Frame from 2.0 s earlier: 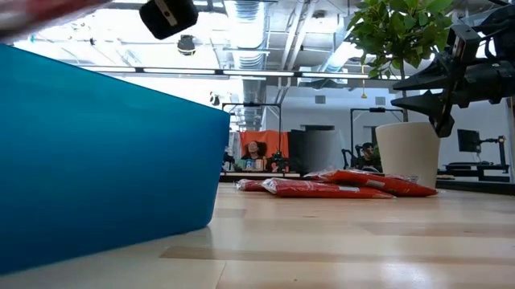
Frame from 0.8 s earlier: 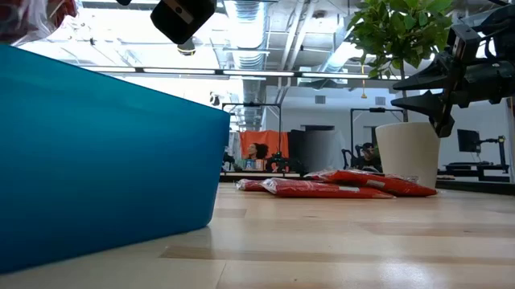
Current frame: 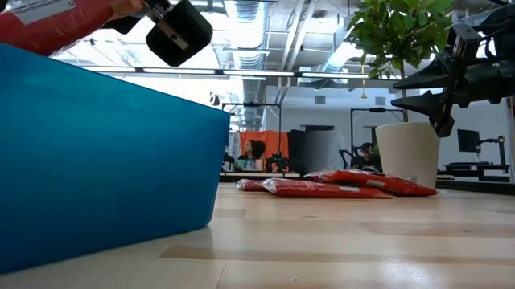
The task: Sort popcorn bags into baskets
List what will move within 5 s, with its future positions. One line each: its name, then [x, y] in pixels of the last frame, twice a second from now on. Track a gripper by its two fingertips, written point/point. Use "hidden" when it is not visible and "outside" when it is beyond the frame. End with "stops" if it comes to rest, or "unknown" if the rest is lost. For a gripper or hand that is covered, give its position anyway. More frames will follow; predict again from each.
red popcorn bag: [280, 185] [280, 185] [280, 185] [280, 185] [282, 185] [286, 185] [292, 174] [274, 172] [253, 182] [240, 187] [240, 187]
robot's left gripper: [57, 20]/[42, 8] [152, 29]/outside [250, 89]/[261, 76] [230, 159]/[250, 152] [235, 186]/[256, 176] [241, 191]/[246, 189] [261, 170]/[261, 170] [252, 109]/[252, 109] [229, 77]/[229, 77] [218, 98]/[223, 94] [197, 167]/[221, 162]

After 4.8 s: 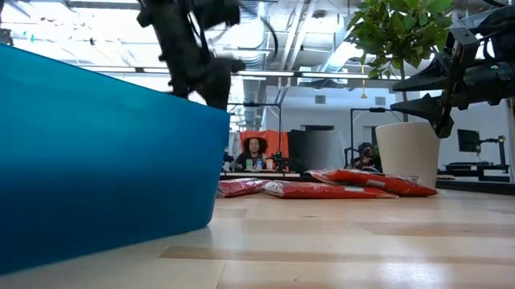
red popcorn bag: [240, 187] [240, 187] [252, 185] [249, 149] [164, 72] hidden hidden hidden hidden hidden hidden
red popcorn bag: [373, 182] [373, 182] [389, 182] stops
red popcorn bag: [329, 190] [329, 190] [353, 191] stops
red popcorn bag: [377, 178] [377, 178] [394, 178] stops
robot's left gripper: [207, 139]/[224, 131] [201, 189]/[226, 184] [215, 197]/[216, 197] [230, 147]/[230, 147] [180, 44]/[180, 44] [53, 30]/[53, 30] outside outside [45, 71]/[65, 44] [238, 105]/[254, 88] [307, 155]/[323, 143]

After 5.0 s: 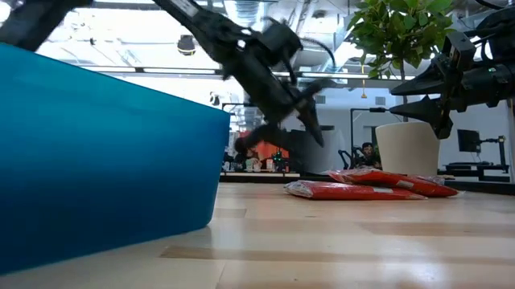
red popcorn bag: [391, 182] [395, 183] [392, 175] [367, 148] [312, 48] [219, 29] [141, 12] hidden hidden hidden hidden
red popcorn bag: [396, 178] [399, 178] [400, 172] [444, 189] stops
robot's left gripper: [307, 155]/[323, 143] [344, 188]/[360, 172] [349, 178]/[349, 178] [339, 109]/[339, 109] outside outside outside outside outside outside [233, 79]/[260, 62]

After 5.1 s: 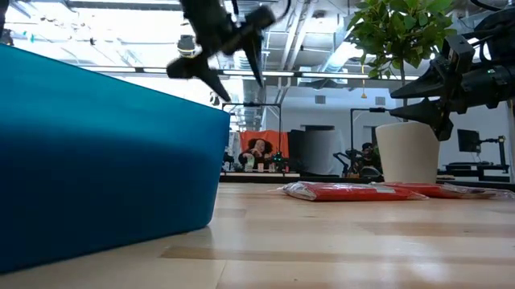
red popcorn bag: [353, 192] [353, 192] [373, 192] [389, 193] [375, 176] [354, 156] [335, 136] [334, 138] [334, 139] [334, 140] [329, 195]
robot's left gripper: [235, 99]/[263, 81] [259, 163]/[289, 141] [275, 206]/[307, 183] [305, 213]/[309, 210] [332, 139]/[332, 139] [299, 72]/[299, 72] [290, 71]/[290, 71] [287, 74]/[287, 74] [287, 74]/[287, 74] [286, 75]/[286, 75] [284, 79]/[284, 79]
robot's right gripper: [392, 97]/[391, 114] [392, 97]/[391, 114] [392, 97]/[391, 114] [392, 97]/[391, 113] [392, 98]/[391, 113] [392, 98]/[391, 113] [397, 104]/[393, 118] [383, 96]/[376, 106] [351, 90]/[338, 96] [327, 111]/[307, 115] [335, 133]/[312, 139]

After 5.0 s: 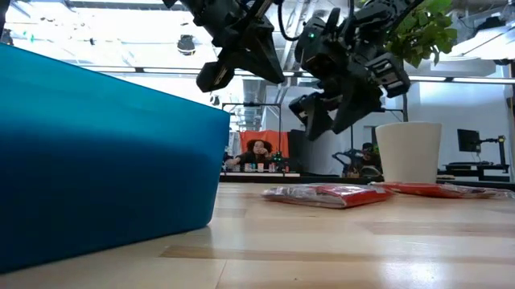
red popcorn bag: [329, 195] [329, 195] [329, 195] [332, 196] [335, 193] [310, 132] [241, 16] [72, 34] [12, 48] hidden hidden
robot's left gripper: [284, 79]/[284, 79] [291, 98]/[294, 94] [292, 168]/[320, 146] [282, 213]/[313, 197] [292, 217]/[293, 217] [304, 116]/[304, 116] outside outside outside outside outside
robot's right gripper: [335, 133]/[312, 139] [399, 93]/[383, 107] [457, 93]/[443, 106] [441, 79]/[431, 91] [437, 80]/[428, 91] stops

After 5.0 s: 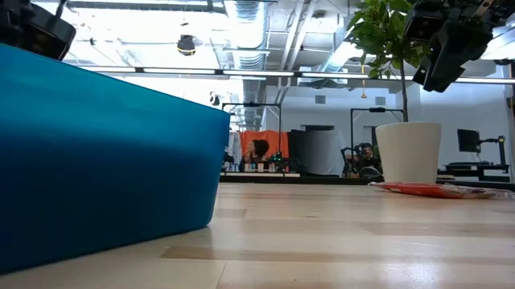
red popcorn bag: [442, 190] [442, 190] [441, 190] [433, 190] [405, 190] [389, 190] [349, 190] [295, 190] [276, 189] [270, 189] [262, 183]
robot's left gripper: outside outside [129, 31]/[143, 5] [157, 57]/[173, 38] [182, 91]/[198, 76] [232, 107]/[248, 88] [239, 121]/[255, 103] [238, 152]/[255, 137] [243, 181]/[268, 158] [246, 187]/[273, 163] [253, 200]/[280, 174]
robot's right gripper: [434, 79]/[426, 90] [414, 109]/[411, 111] [425, 157]/[425, 156] [411, 187]/[412, 186] [308, 131]/[309, 131] [403, 165]/[404, 165] [385, 193]/[386, 192] [330, 169]/[330, 169] [338, 160]/[338, 160] [320, 189]/[320, 189] [309, 189]/[309, 189]

